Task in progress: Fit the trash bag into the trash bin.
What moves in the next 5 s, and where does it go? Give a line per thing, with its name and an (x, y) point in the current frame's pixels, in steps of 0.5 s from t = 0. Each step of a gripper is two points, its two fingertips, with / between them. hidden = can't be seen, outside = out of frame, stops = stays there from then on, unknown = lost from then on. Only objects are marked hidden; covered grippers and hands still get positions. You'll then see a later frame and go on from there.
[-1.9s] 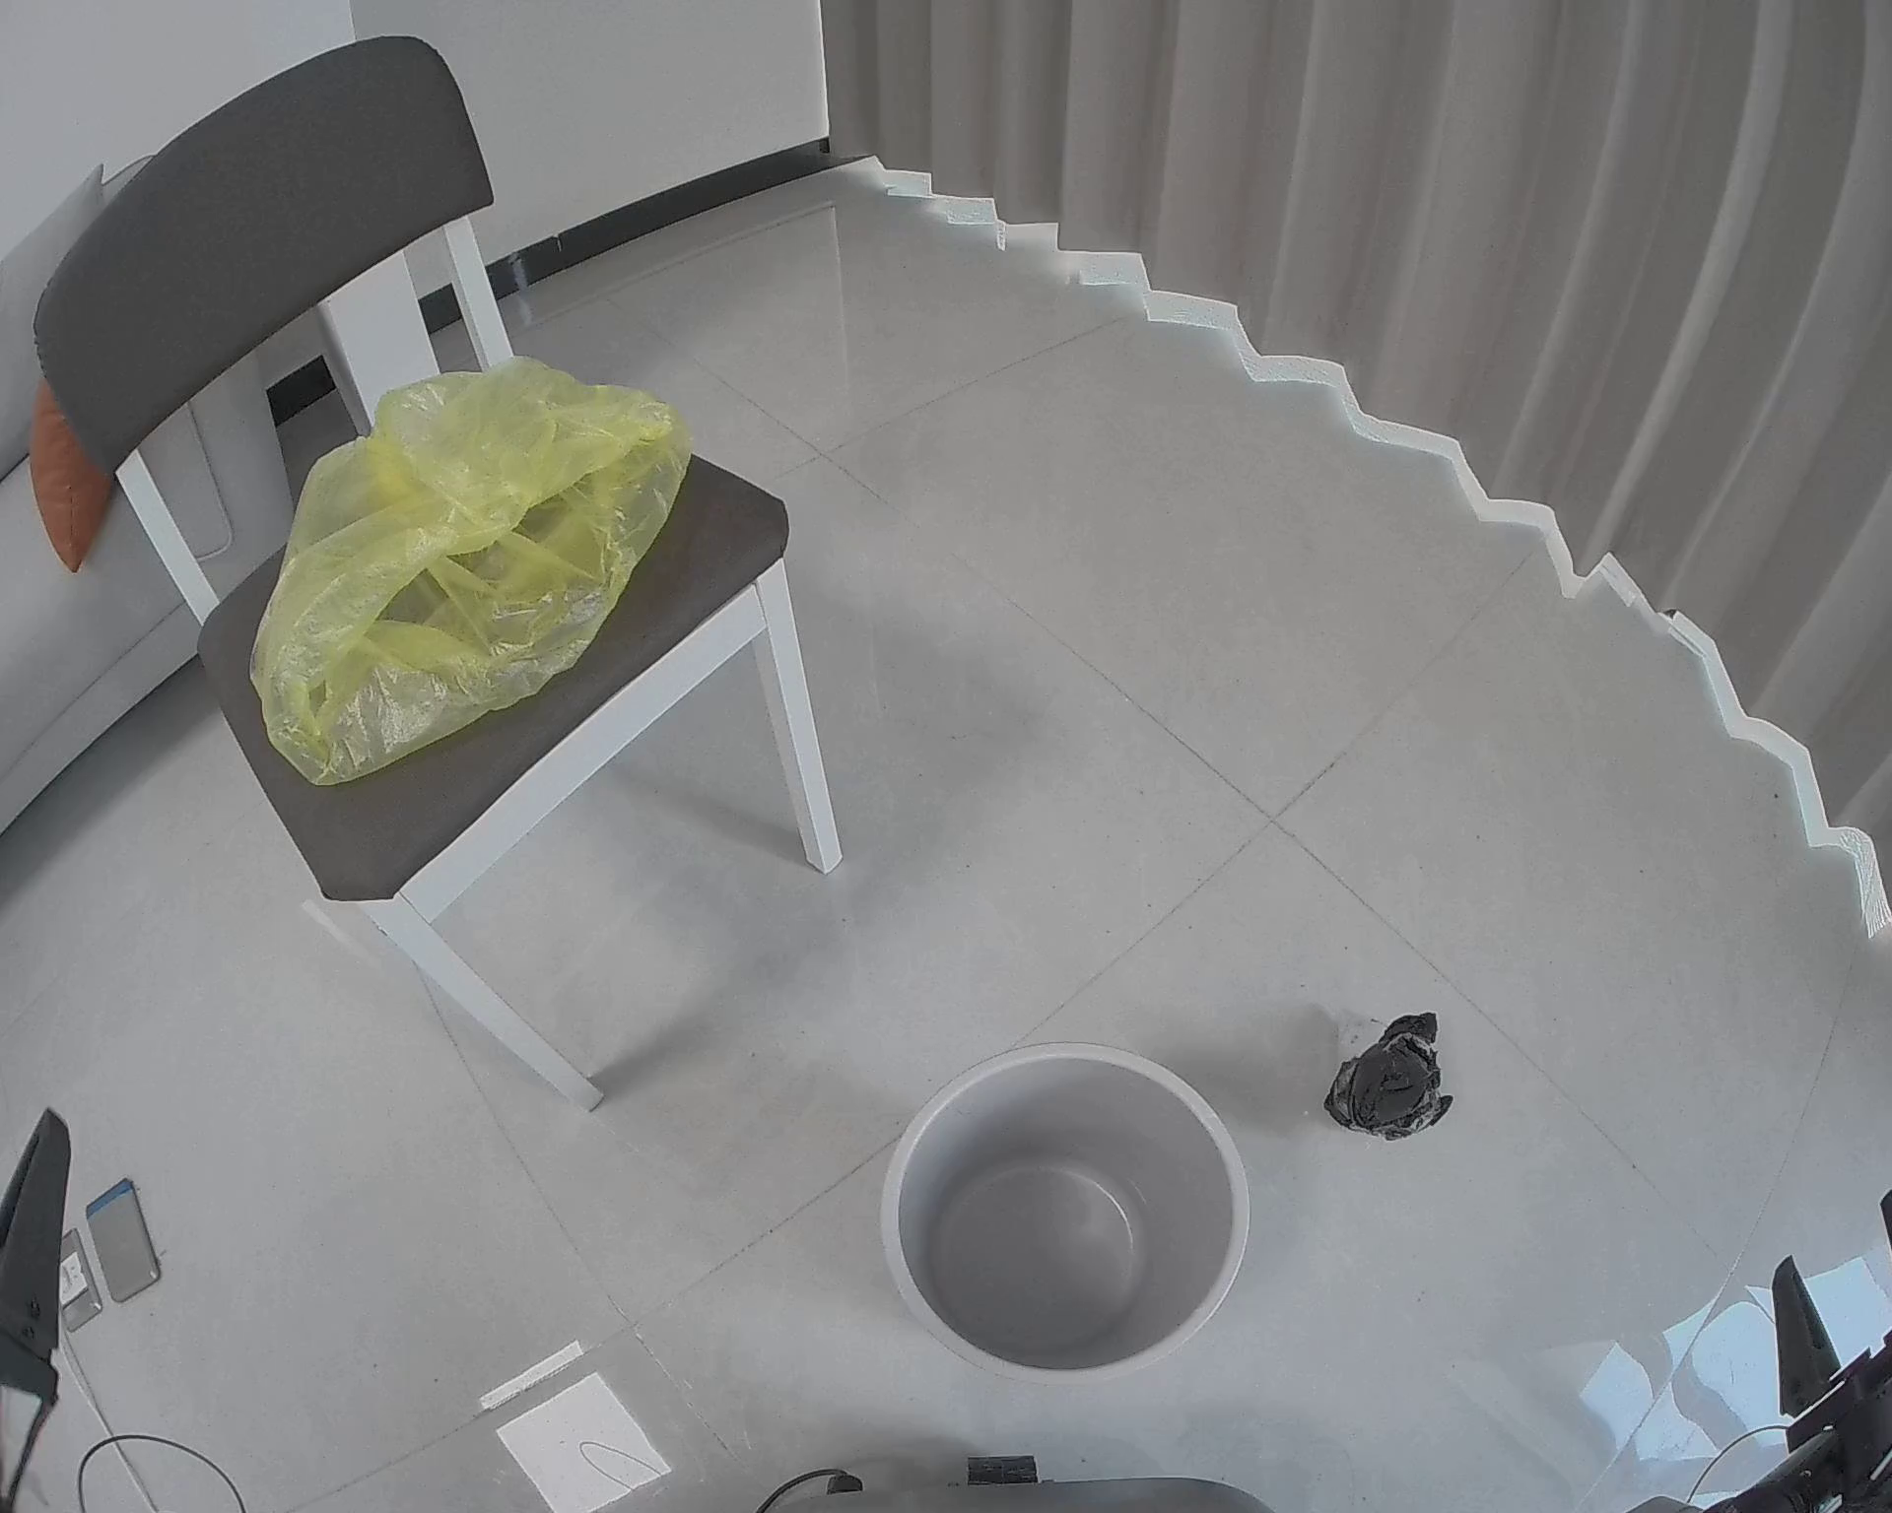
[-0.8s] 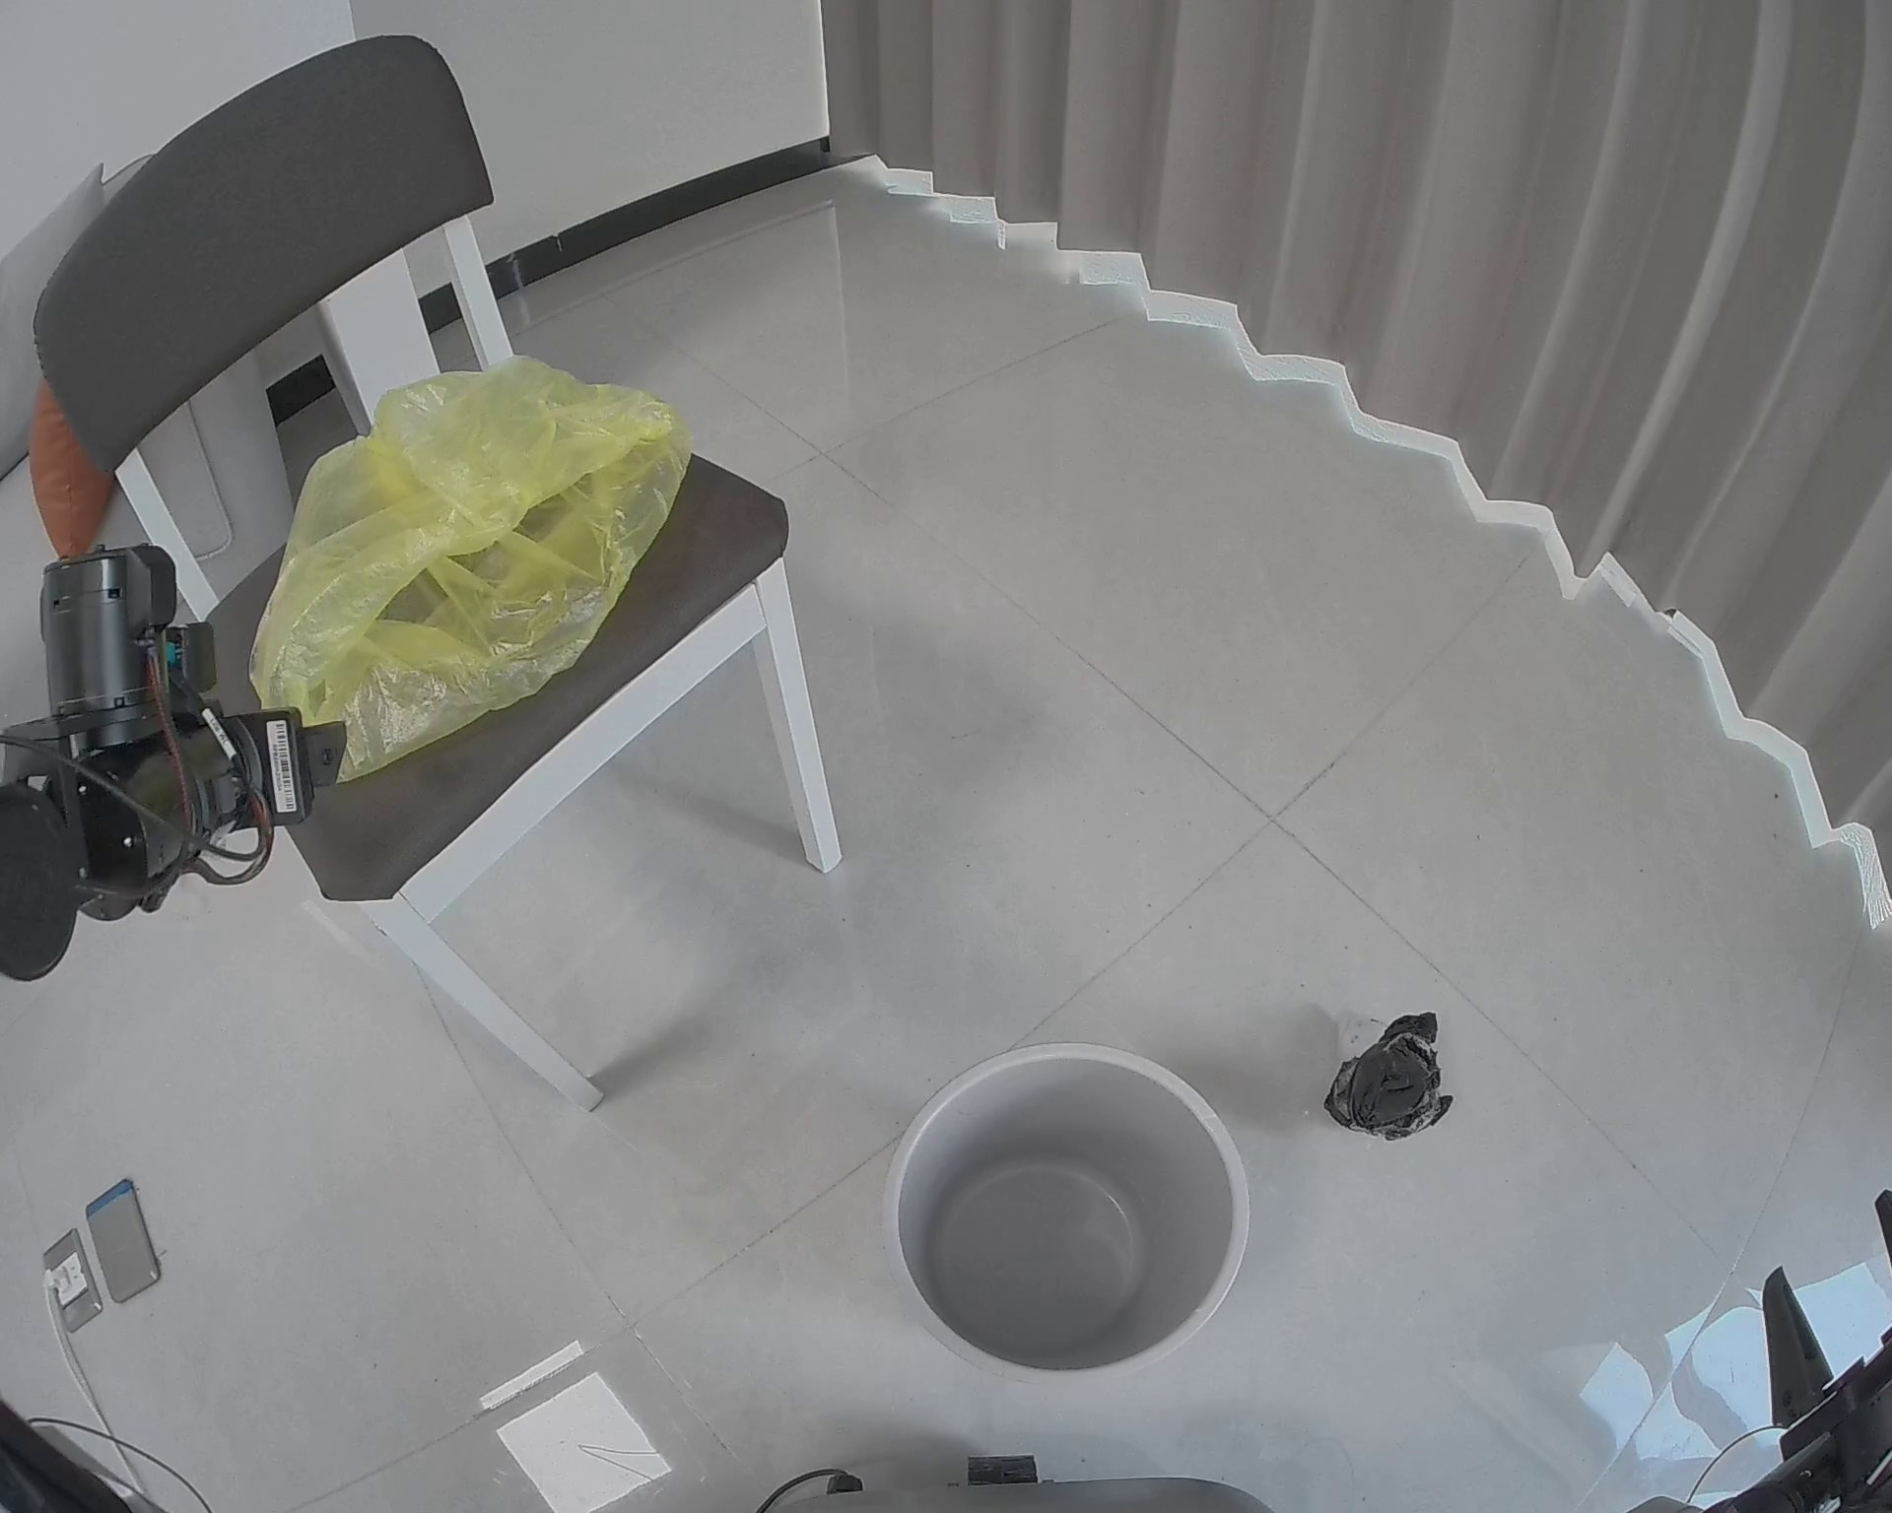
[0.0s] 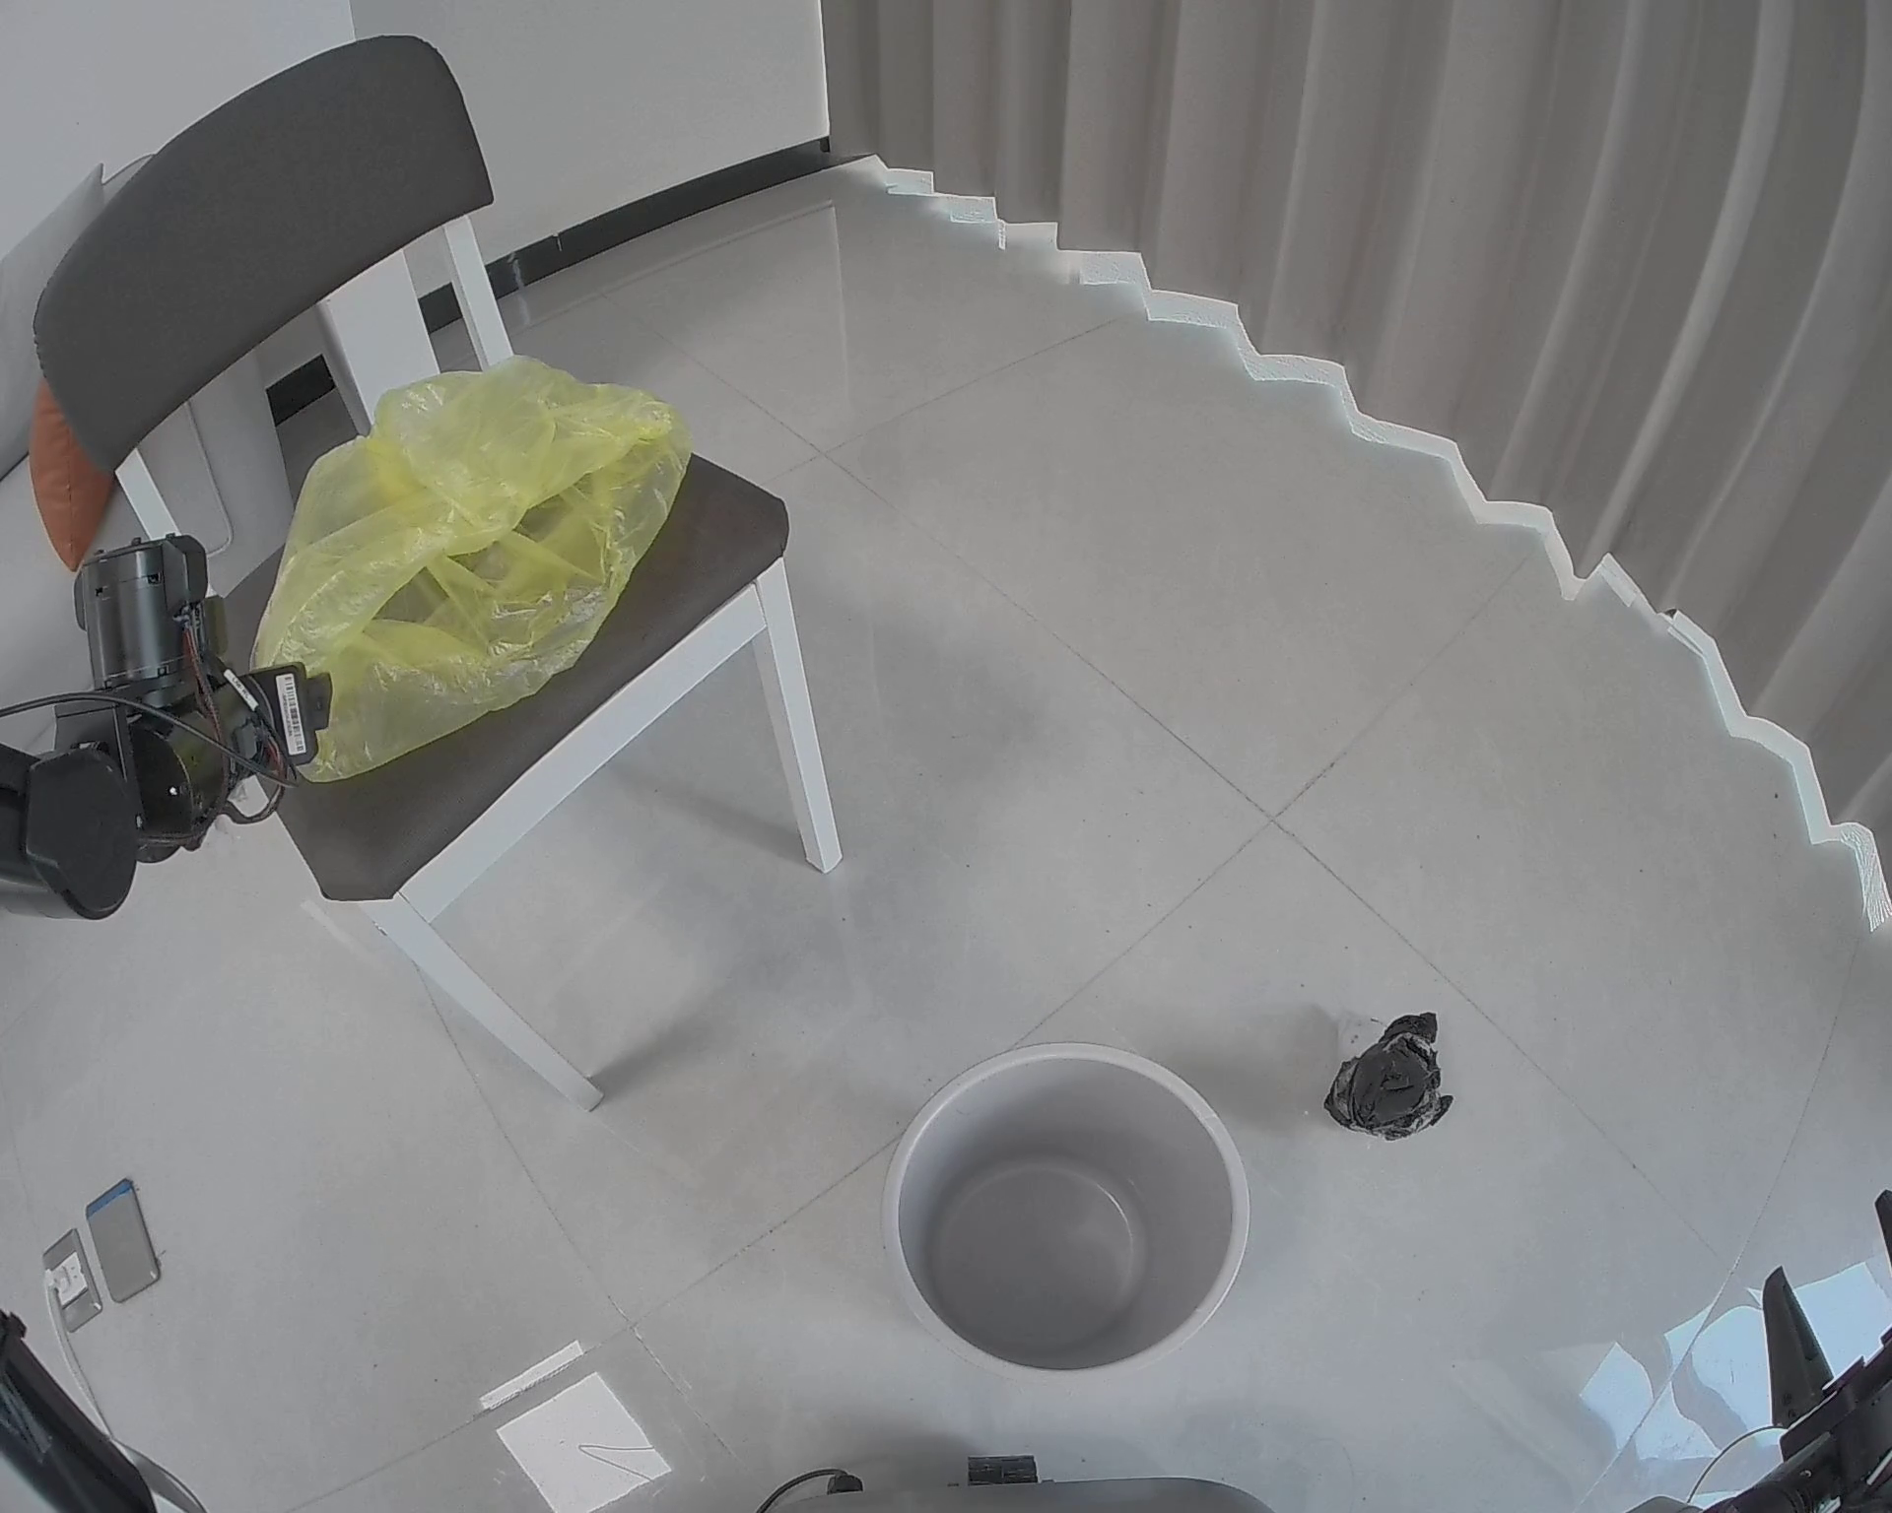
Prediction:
yellow plastic trash bag: (464, 564) (479, 547) (502, 525) (563, 655) (678, 759) (748, 773) (790, 772) (780, 793) (771, 814) (755, 814) (749, 791)
robot's left gripper: (214, 714)/(324, 694) (289, 697)/(296, 696) (346, 524)/(354, 525) (305, 530)/(313, 541) (326, 525)/(333, 541) (417, 482)/(424, 500) (458, 517)/(465, 538) (464, 514)/(471, 534) (450, 473)/(457, 494) (439, 452)/(446, 472) (438, 431)/(445, 451)
robot's right gripper: (1783, 1268)/(1883, 1198) (1828, 1227)/outside outside outside (1758, 869)/(1825, 806) (1558, 868)/(1640, 799) (1324, 808)/(1437, 738) (1217, 957)/(1339, 854) (1182, 1038)/(1305, 911) (1106, 1054)/(1237, 924) (1093, 1088)/(1196, 985)

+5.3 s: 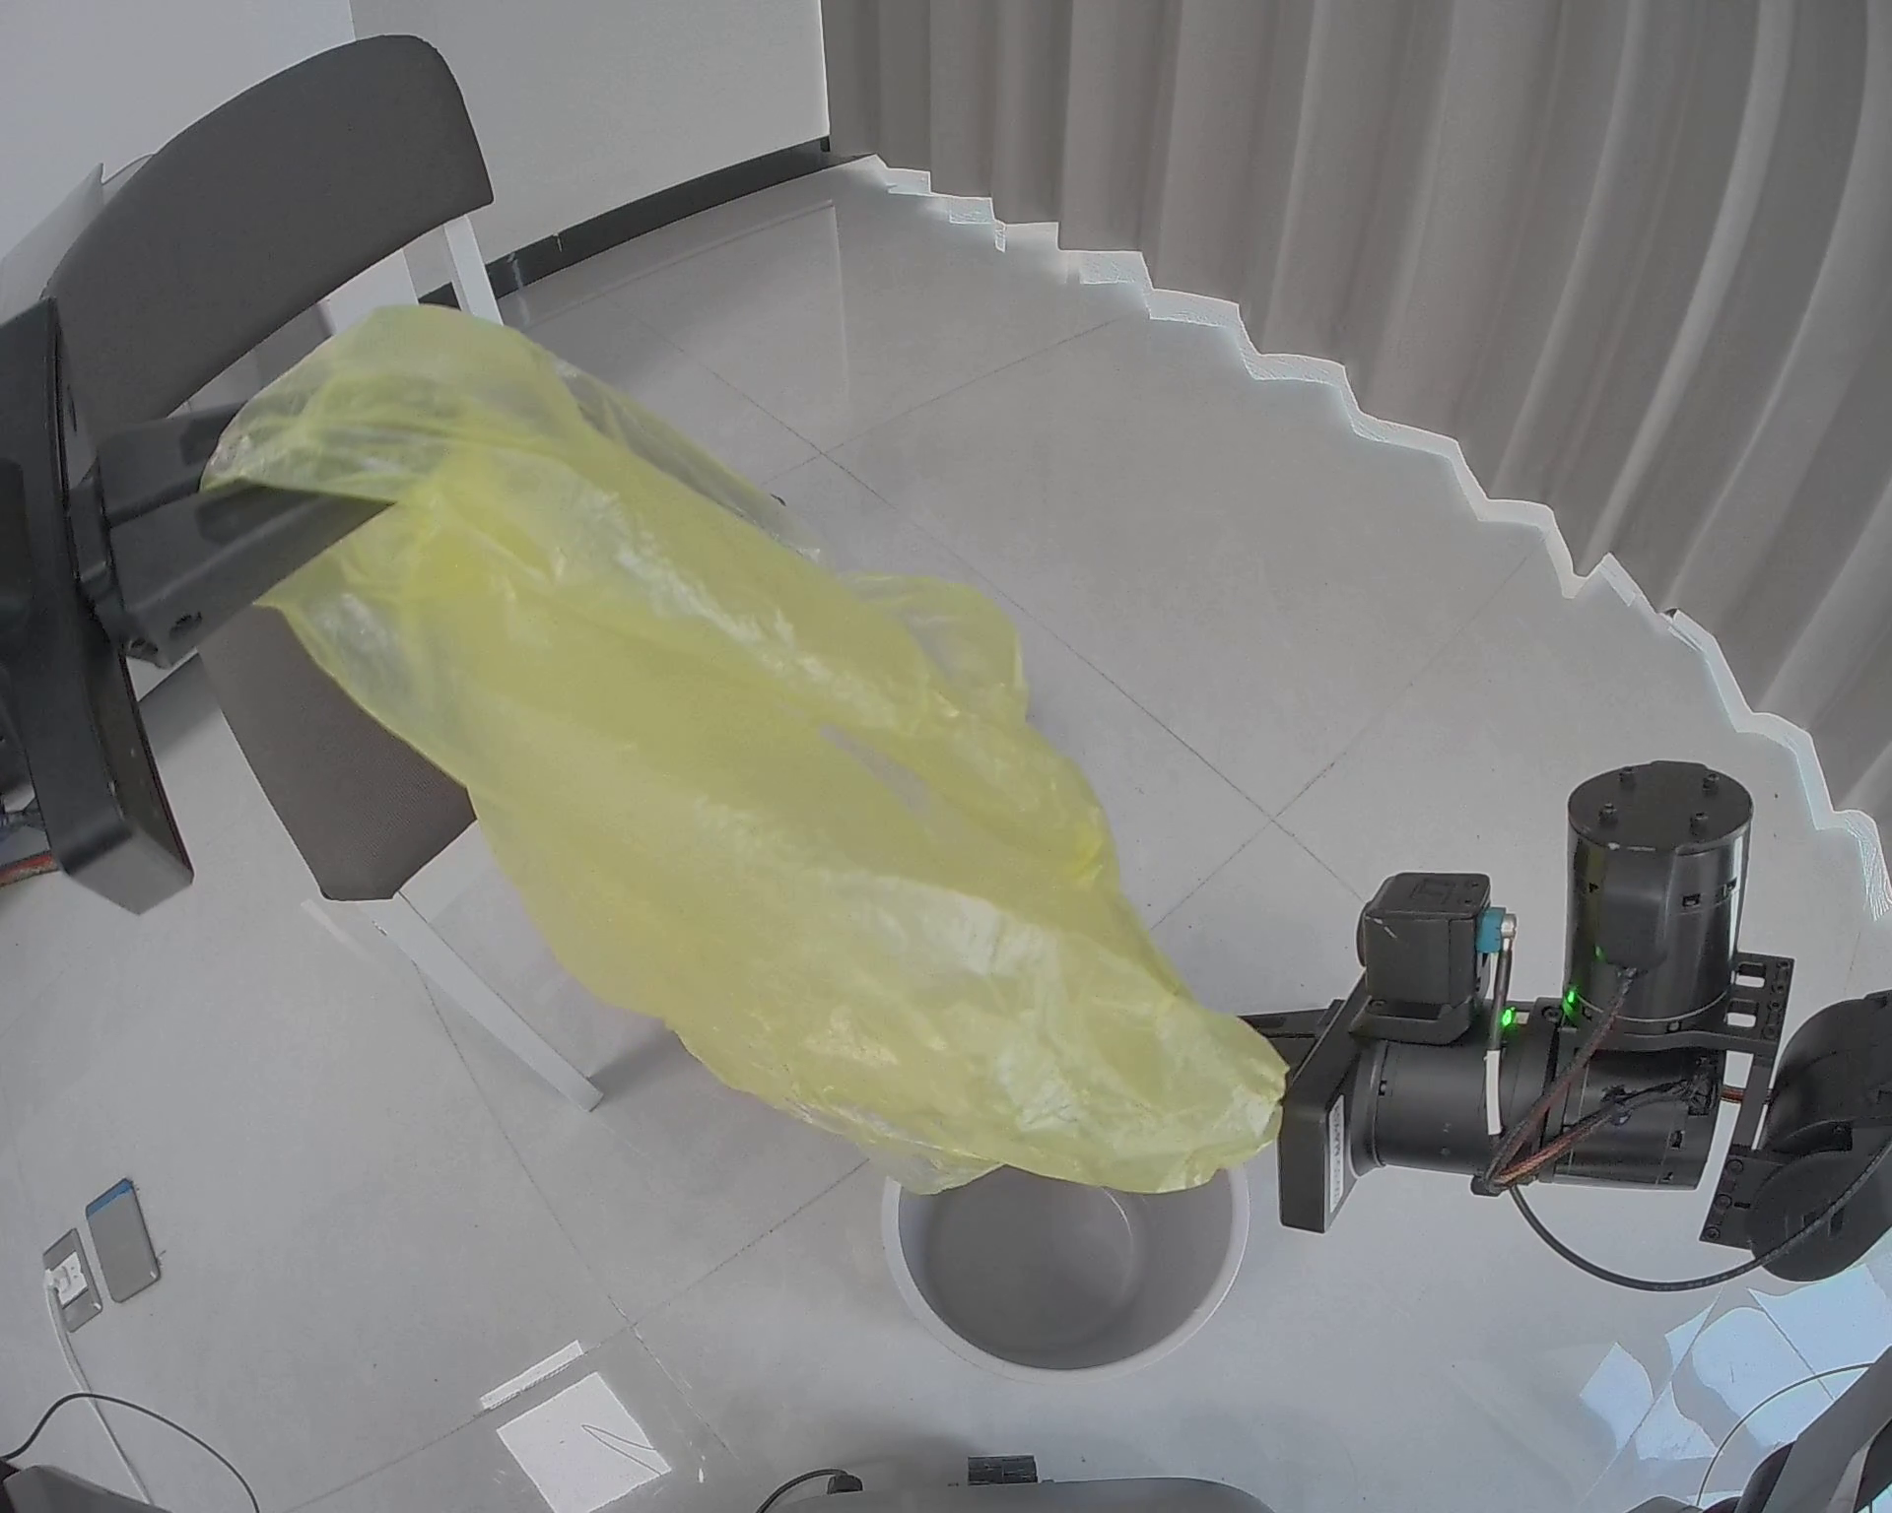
yellow plastic trash bag: (754, 765) (813, 770) (961, 914) (1060, 1072) (1071, 1189) (1095, 1221) (1098, 1269) (1087, 1312) (1079, 1290) (1065, 1230) (1066, 1269)
robot's left gripper: (441, 423)/(448, 443) (448, 466)/(457, 475) (530, 894)/(538, 905) (722, 1058)/(731, 1069) (791, 1166)/(799, 1174) (870, 1164)/(878, 1170) (890, 1225)/(897, 1231) (873, 1276)/(880, 1282) (867, 1240)/(874, 1244) (832, 1189)/(839, 1193) (811, 1276)/(818, 1280)
robot's right gripper: (1147, 1046)/(1154, 1040) (1273, 969)/(1279, 965) (1410, 904)/(1417, 901) (1391, 924)/(1398, 920) (1352, 1092)/(1359, 1088) (1330, 1131)/(1336, 1128) (1339, 1188)/(1345, 1185) (1320, 1276)/(1325, 1273) (1298, 1243)/(1303, 1240) (1287, 1205)/(1292, 1202) (1305, 1257)/(1310, 1254)

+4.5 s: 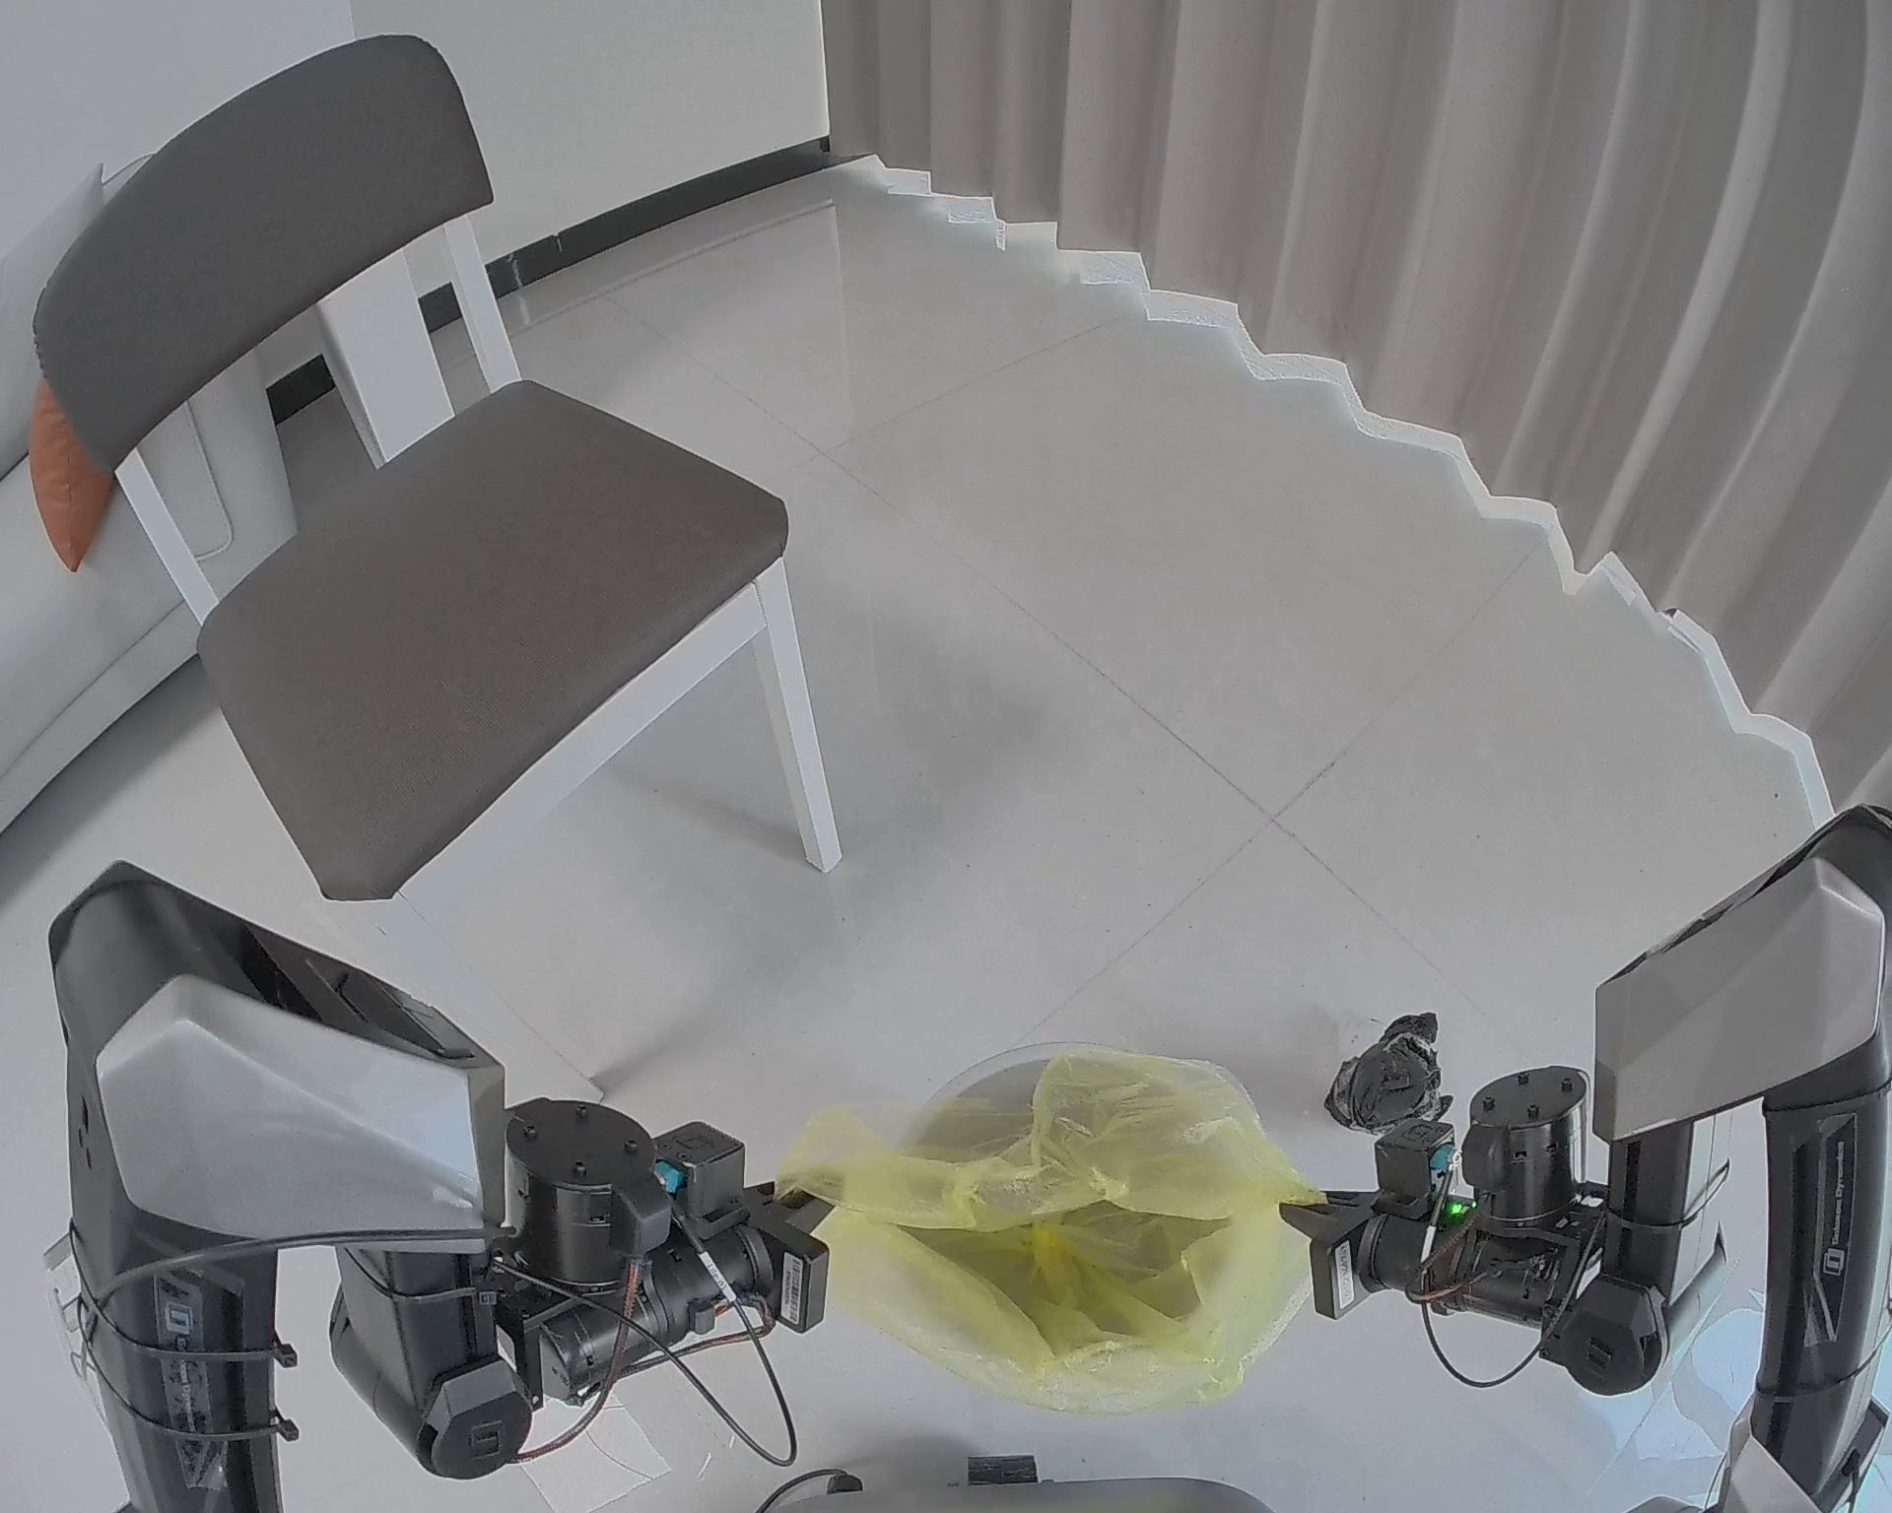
yellow plastic trash bag: (1064, 1226) (1066, 1272) (1067, 1306) (1067, 1291) (1071, 1316) (1077, 1306) (1070, 1289) (1069, 1303) (1067, 1280) stops
robot's left gripper: (834, 1188)/(841, 1192) (811, 1280)/(818, 1284) (821, 1290)/(828, 1294) (848, 1274)/(854, 1277) (804, 1345)/(811, 1350) (842, 1286)/(849, 1289) (820, 1260)/(826, 1263) (851, 1304)/(857, 1308) (862, 1222)/(882, 1230) (806, 1186)/(934, 1236) (762, 1191)/(890, 1236)
robot's right gripper: (1287, 1206)/(1292, 1203) (1306, 1262)/(1311, 1258) (1303, 1266)/(1308, 1263) (1288, 1229)/(1293, 1226) (1340, 1297)/(1344, 1293) (1303, 1263)/(1308, 1260) (1322, 1250)/(1332, 1244) (1302, 1314)/(1405, 1244) (1319, 1254)/(1424, 1177) (1174, 1314)/(1282, 1202) (1085, 1359)/(1174, 1226)

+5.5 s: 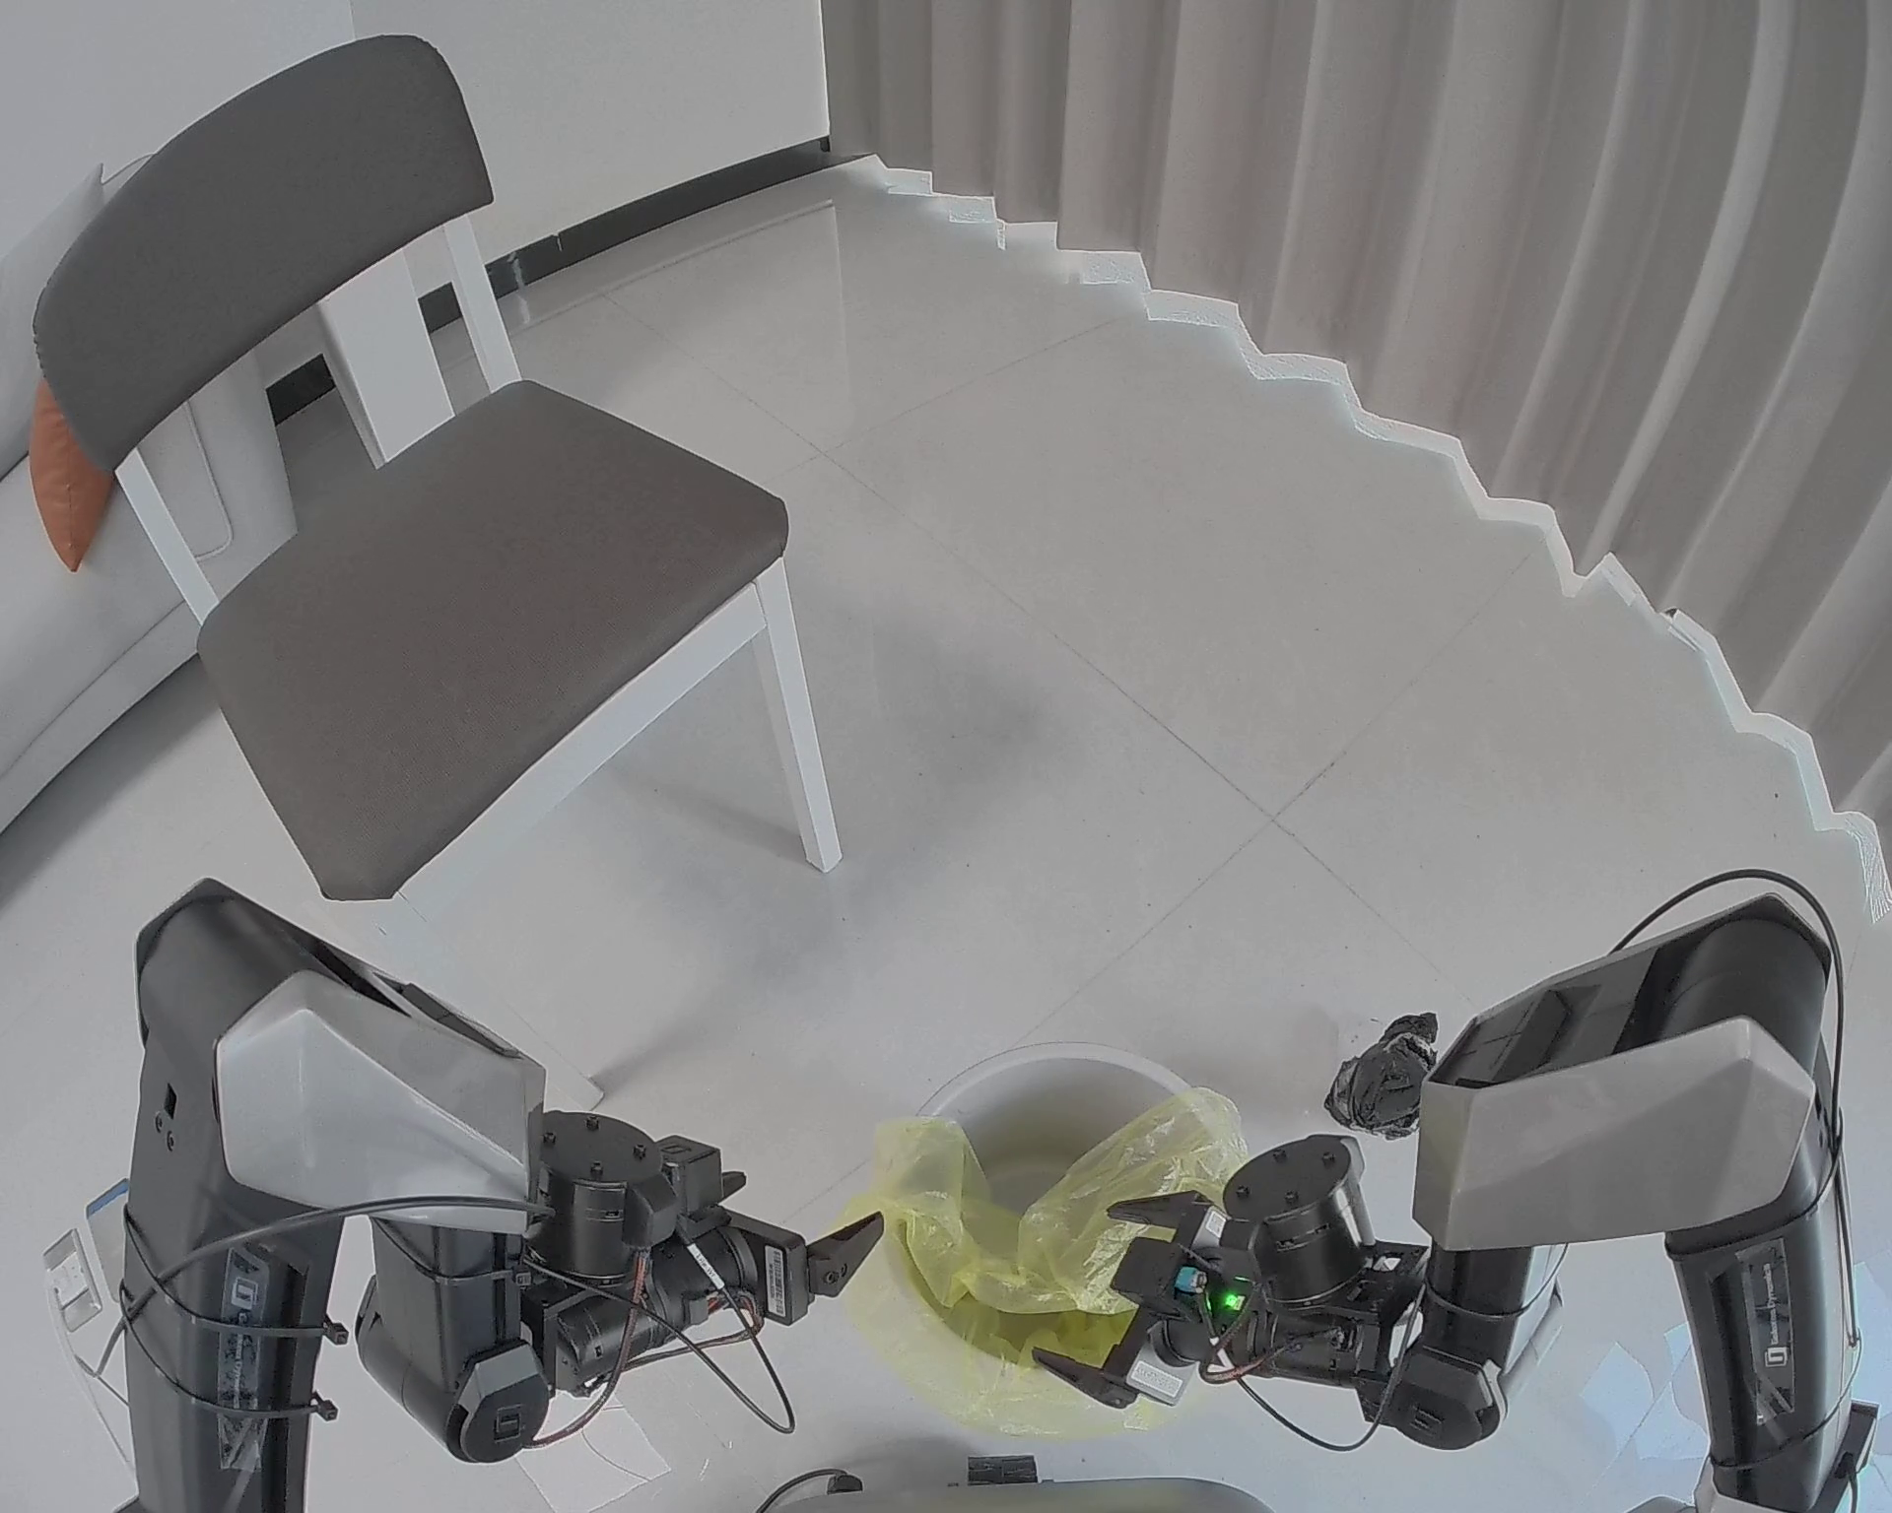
yellow plastic trash bag: (1055, 1271) (1053, 1268) (1055, 1251) (1046, 1228) (1046, 1212) (1049, 1197) stops
robot's left gripper: (747, 1187)/(877, 1231) (744, 1167)/(876, 1212) (744, 1165)/(878, 1210) (738, 1164)/(873, 1210) (724, 1176)/(859, 1222) (719, 1182)/(855, 1228) (717, 1189)/(852, 1232) (730, 1181)/(866, 1224) (778, 1121)/(913, 1159) (817, 1068)/(943, 1109) (770, 1047)/(888, 1083)
robot's right gripper: (1043, 1351)/(1116, 1219) (1033, 1282)/(1061, 1230) (1041, 1179)/(1045, 1173) (1048, 1046)/(1052, 1039) (1064, 970)/(1068, 964) (1058, 945)/(1062, 939) (1045, 988)/(1049, 982) (1013, 1034)/(1074, 940) (1113, 1059)/(1203, 935) (1327, 1004)/(1441, 938) (1367, 1010)/(1481, 941)

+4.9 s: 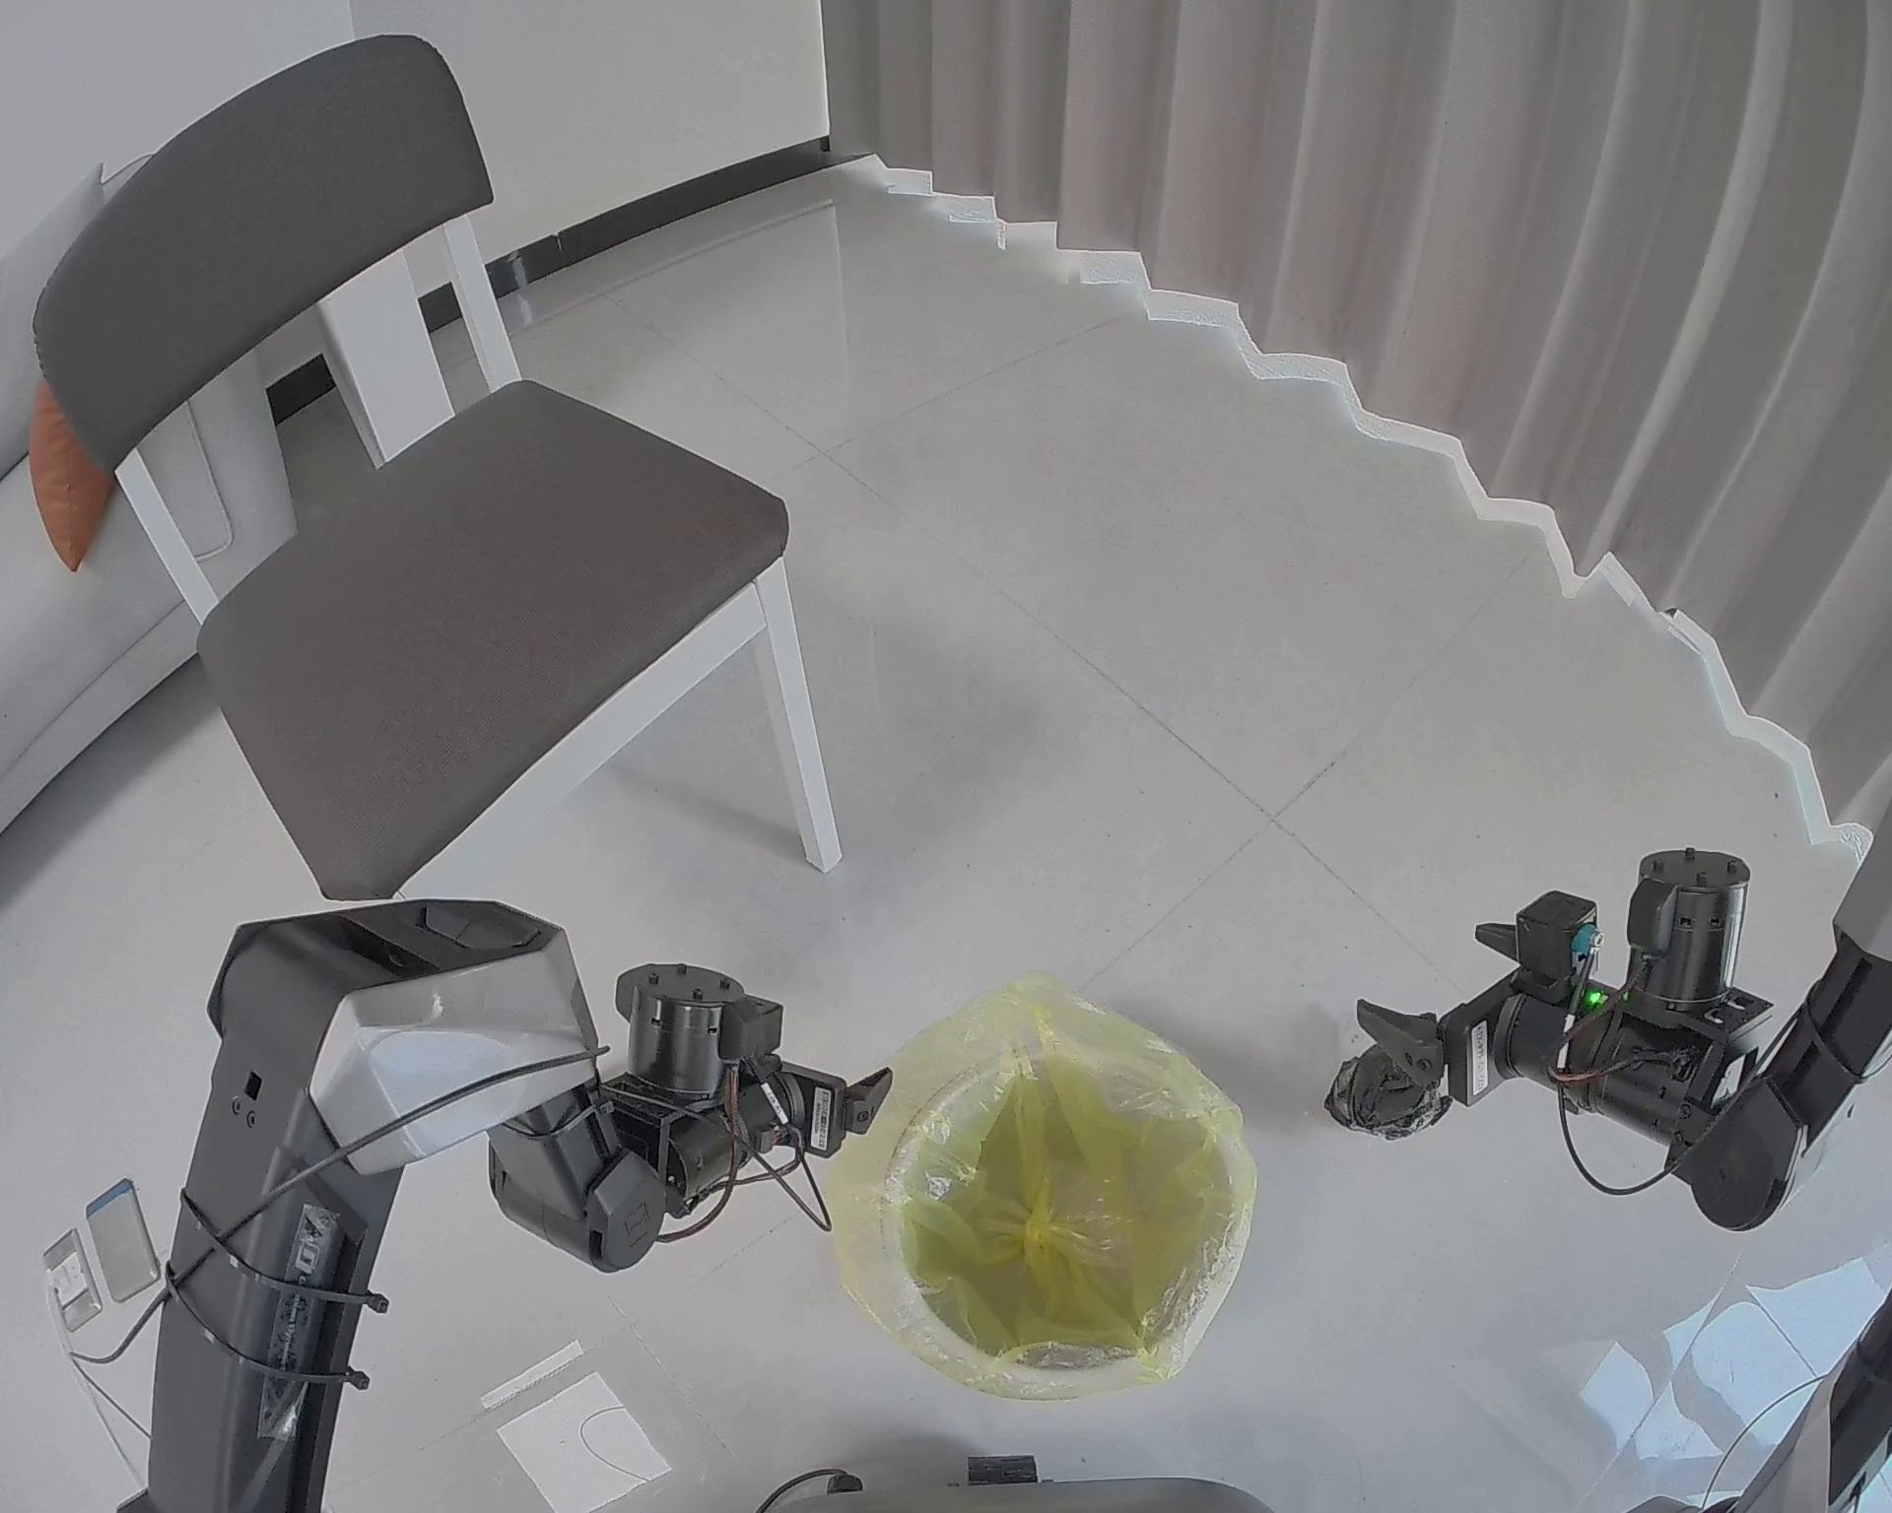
robot's left gripper: (767, 1046)/(885, 1082) (779, 1039)/(895, 1070) (854, 968)/(976, 994) (913, 978)/(1034, 1006) (902, 992)/(1018, 1016) (856, 907)/(975, 916) (758, 1008)/(881, 1030) (695, 1047)/(817, 1075) (689, 1073)/(810, 1102) (690, 1147)/(811, 1186) (749, 1190)/(866, 1233)
robot's right gripper: (1365, 1002)/(1478, 935) (1370, 1065)/(1482, 992) (1363, 1098)/(1475, 1023) (1369, 1130)/(1481, 1055) (1378, 1121)/(1489, 1049) (1361, 1113)/(1471, 1041) (1252, 1141)/(1362, 1062) (1221, 1106)/(1326, 1037) (1232, 1104)/(1335, 1039) (1263, 1096)/(1365, 1035) (1383, 997)/(1486, 949)

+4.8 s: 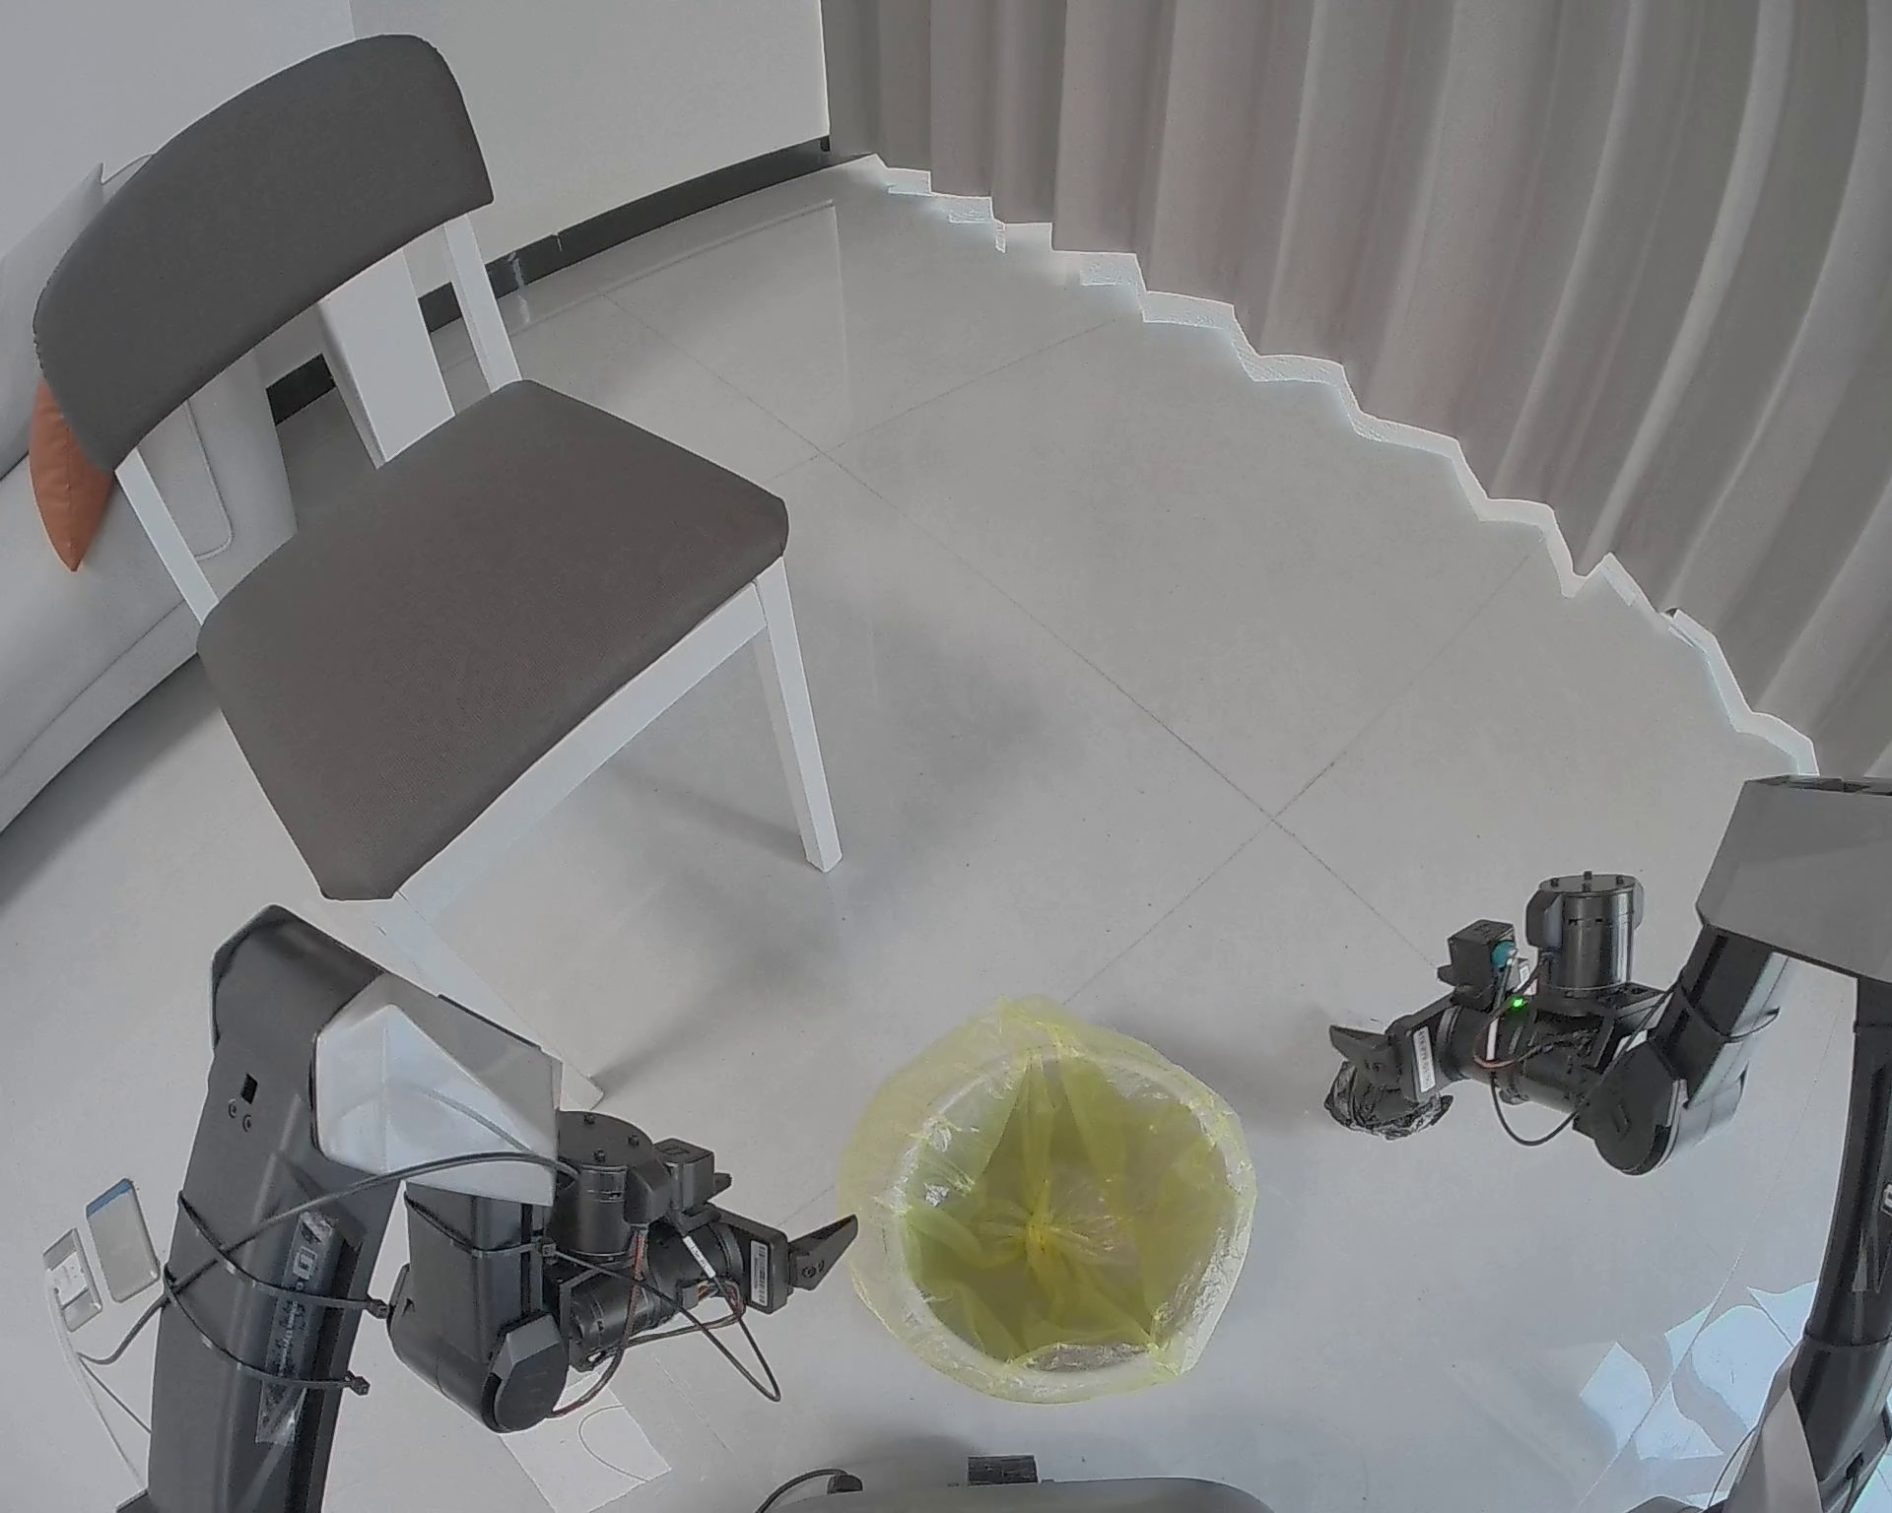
crumpled black plastic bag: (1389, 1079) (1389, 1079) (1389, 1079) (1389, 1079) (1389, 1079) (1389, 1079) (1389, 1079) (1394, 1068) (1401, 1052) (1409, 1035) (1317, 1021)
robot's left gripper: (733, 1186)/(851, 1231) (762, 1151)/(878, 1189) (726, 1121)/(842, 1154) (616, 995)/(747, 1033) (419, 861)/(563, 890) (420, 828)/(566, 857) (420, 829)/(567, 857) (415, 823)/(562, 850) (448, 815)/(600, 851) (562, 873)/(717, 932) (606, 916)/(755, 978)
robot's right gripper: (1338, 1028)/(1441, 976) (1427, 967)/(1529, 924) (1447, 966)/(1549, 923) (1436, 997)/(1542, 953) (1390, 1098)/(1491, 1056) (1378, 1046)/(1475, 1016) (1371, 1055)/(1467, 1028) (1416, 1041)/(1420, 1040) (1423, 1039)/(1427, 1038) (1458, 992)/(1463, 990) (1419, 925)/(1425, 921)

